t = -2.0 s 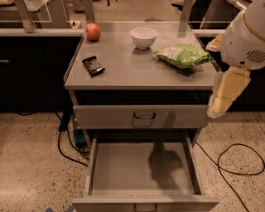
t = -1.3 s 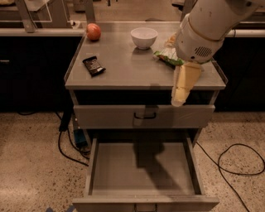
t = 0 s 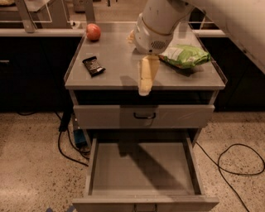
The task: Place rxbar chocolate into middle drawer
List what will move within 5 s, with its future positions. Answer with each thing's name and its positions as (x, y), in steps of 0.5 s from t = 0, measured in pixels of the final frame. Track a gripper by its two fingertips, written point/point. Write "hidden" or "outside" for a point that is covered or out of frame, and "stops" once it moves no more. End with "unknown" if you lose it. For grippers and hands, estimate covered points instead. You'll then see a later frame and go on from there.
robot gripper with yellow fingers: (144, 94)/(128, 40) (125, 85)/(105, 39) (111, 79)/(88, 39) (101, 77)/(77, 40) (100, 77)/(77, 41) (99, 77)/(77, 42) (99, 77)/(81, 44) (100, 77)/(85, 45) (100, 78)/(85, 46) stops

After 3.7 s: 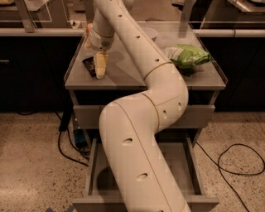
black rxbar chocolate bar: (94, 66) (94, 66) (94, 66) (94, 66) (94, 67) (94, 67) (94, 68) (95, 69) (98, 71) (101, 72) (101, 73)
robot gripper with yellow fingers: (100, 77)/(86, 46) (100, 78)/(85, 45) (101, 79)/(85, 45) (100, 79)/(84, 45) (97, 80)/(83, 46) (95, 81)/(83, 48) (95, 81)/(84, 54) (94, 81)/(85, 61) (94, 80)/(86, 65) (94, 80)/(86, 67) (94, 80)/(87, 68)

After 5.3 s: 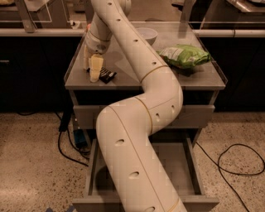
robot gripper with yellow fingers: (94, 80)/(87, 68) (94, 81)/(83, 52) (95, 81)/(83, 47) (95, 81)/(83, 47) (93, 82)/(79, 49) (91, 78)/(79, 42) (91, 78)/(82, 41) (89, 79)/(83, 42) (85, 78)/(84, 41) (80, 77)/(85, 40) (79, 77)/(86, 41)

